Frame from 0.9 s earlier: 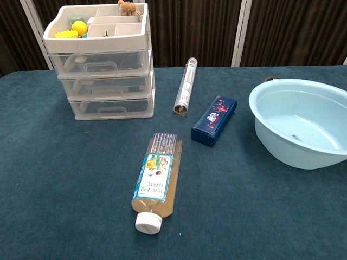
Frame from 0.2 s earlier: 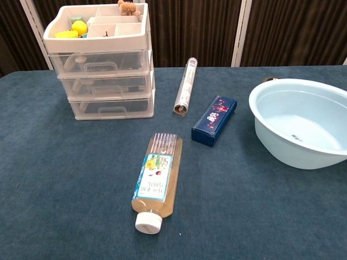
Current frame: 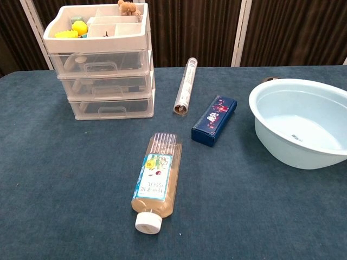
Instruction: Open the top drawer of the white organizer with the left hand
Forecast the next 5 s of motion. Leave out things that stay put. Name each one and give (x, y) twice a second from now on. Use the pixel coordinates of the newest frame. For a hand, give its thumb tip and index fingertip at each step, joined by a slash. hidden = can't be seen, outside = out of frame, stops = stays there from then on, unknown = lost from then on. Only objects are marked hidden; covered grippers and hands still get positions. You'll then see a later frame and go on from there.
left robot hand: outside (35, 104)/(43, 81) (88, 89)/(91, 74) (99, 87)/(104, 76) (102, 84)/(106, 74) (107, 83)/(111, 74) (115, 81)/(121, 74) (121, 85)/(128, 79) (118, 83)/(129, 74) (107, 72)/(121, 63) (87, 59)/(102, 50)

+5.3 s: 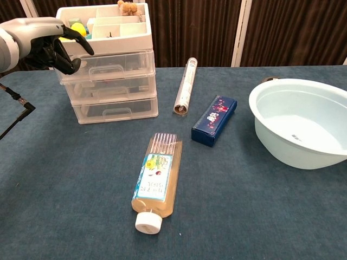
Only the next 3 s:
clear plastic top drawer: (104, 64) (107, 67) (110, 74) (114, 77) (116, 80) stops
left robot hand: (79, 60)/(93, 54) (80, 71)/(93, 71) (86, 81)/(100, 82) (89, 84)/(106, 86) (93, 93)/(110, 78) (72, 106)/(89, 53) (41, 109)/(61, 39)

